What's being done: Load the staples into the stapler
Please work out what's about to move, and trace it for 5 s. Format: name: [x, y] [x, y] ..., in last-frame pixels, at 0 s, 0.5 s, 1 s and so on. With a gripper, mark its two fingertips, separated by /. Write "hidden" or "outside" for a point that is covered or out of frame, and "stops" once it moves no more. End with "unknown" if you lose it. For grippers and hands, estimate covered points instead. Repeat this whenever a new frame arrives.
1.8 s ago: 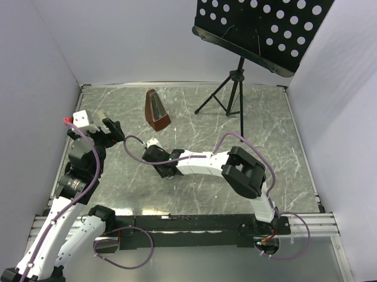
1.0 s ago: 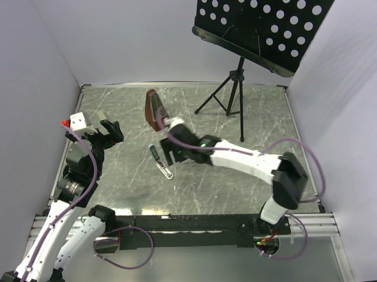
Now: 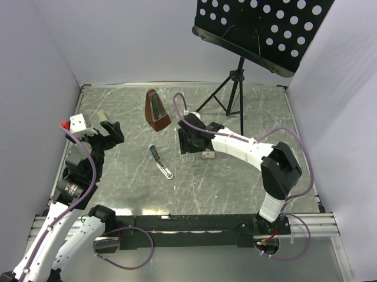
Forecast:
robot's right gripper: [183, 152]/[194, 150] [182, 156]/[186, 155] [183, 158]/[187, 157] [183, 159]/[186, 158] [182, 159]/[186, 158] [184, 160]/[185, 160] [183, 157]/[185, 157] [171, 160]/[172, 159] [163, 165]/[164, 164] stops

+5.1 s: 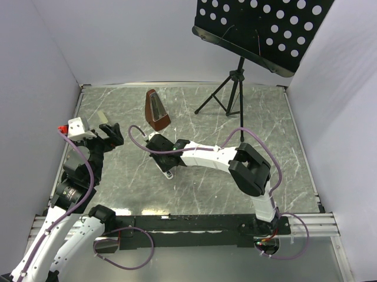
robot's right gripper: [164, 168]/[165, 166] [164, 168]/[165, 166] [164, 168]/[165, 167] [162, 169]/[166, 166] [161, 168]/[168, 162] [162, 162]/[170, 156] [162, 163]/[170, 158] [162, 164]/[170, 158] [163, 166]/[171, 160] [164, 167]/[172, 161] [166, 169]/[174, 163]

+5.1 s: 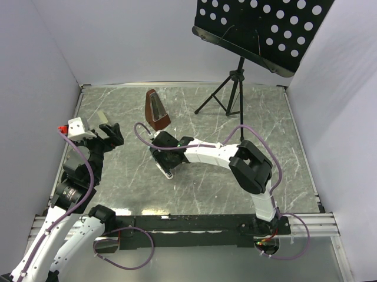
robot's left gripper: [95, 129]/[117, 123] [95, 129]/[117, 123] [95, 130]/[118, 124] [96, 130]/[118, 124] [97, 129]/[120, 124] [103, 128]/[126, 125] [116, 136]/[136, 131] [133, 152]/[149, 145] [138, 156]/[151, 152] [143, 158]/[151, 155] [146, 159]/[151, 157]
robot's right gripper: [166, 169]/[174, 163] [169, 172]/[177, 166] [166, 177]/[173, 170] [166, 175]/[172, 170] [170, 174]/[174, 169] [176, 172]/[181, 166] [178, 160]/[184, 155] [175, 163]/[180, 160] [174, 165]/[179, 164] stops

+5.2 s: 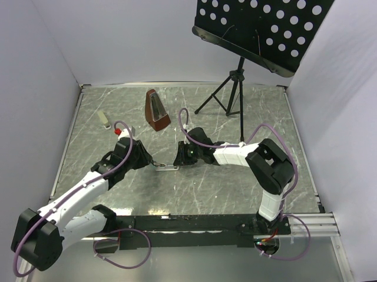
light blue stapler: [161, 164] [164, 165] [166, 166] [167, 166] [169, 167] [171, 168] hidden hidden hidden [173, 169] [173, 169]
robot's left gripper: [146, 159]/[151, 157] [154, 159]/[160, 158] [159, 159]/[166, 158] [164, 157]/[171, 157] [166, 159]/[173, 160] [169, 158]/[176, 159] [171, 161]/[178, 162] [174, 165]/[183, 168] [185, 176]/[200, 181] [153, 151]/[172, 151] [118, 143]/[139, 140]
robot's right gripper: [174, 164]/[176, 164] [174, 164]/[176, 164] [174, 164]/[176, 164] [174, 164]/[176, 164] [174, 165]/[177, 164] [174, 164]/[179, 163] [183, 154]/[189, 154] [197, 151]/[204, 151] [199, 151]/[206, 151] [196, 157]/[202, 155] [176, 164]/[179, 159]

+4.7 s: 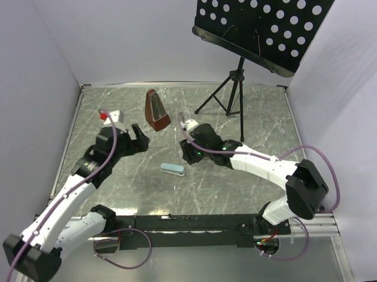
light blue stapler: [173, 169] [173, 169] [173, 169] [173, 169] [173, 169] [171, 164] [185, 147] [210, 135] [218, 138] stops
robot's left gripper: [129, 143]/[148, 139] [114, 144]/[135, 141] [112, 144]/[133, 140] [111, 144]/[132, 140] [111, 143]/[132, 139] [111, 143]/[132, 139] [111, 143]/[132, 139] [111, 143]/[132, 139] [110, 143]/[132, 139] [108, 145]/[129, 139] [96, 134]/[114, 123]
robot's right gripper: [183, 158]/[190, 153] [178, 170]/[180, 167] [177, 171]/[180, 166] [175, 171]/[182, 161] [175, 174]/[181, 165] [175, 171]/[178, 166] [184, 148]/[188, 144] [212, 135]/[218, 134] [214, 140]/[224, 138] [211, 135]/[229, 132] [211, 134]/[229, 132]

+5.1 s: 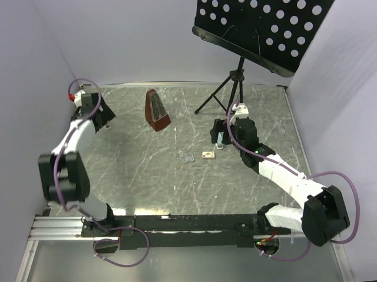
beige stapler: [104, 119] [104, 119] [109, 131] [141, 152] [158, 163] stops
robot's left gripper: [93, 129]/[109, 117] [95, 121]/[106, 113] [104, 128]/[108, 125] [137, 149]/[141, 145] [154, 161]/[158, 158] [159, 168]/[171, 157] [167, 165]/[179, 154] [162, 152]/[180, 147] [158, 152]/[172, 163] [159, 152]/[168, 166] [164, 154]/[169, 162]

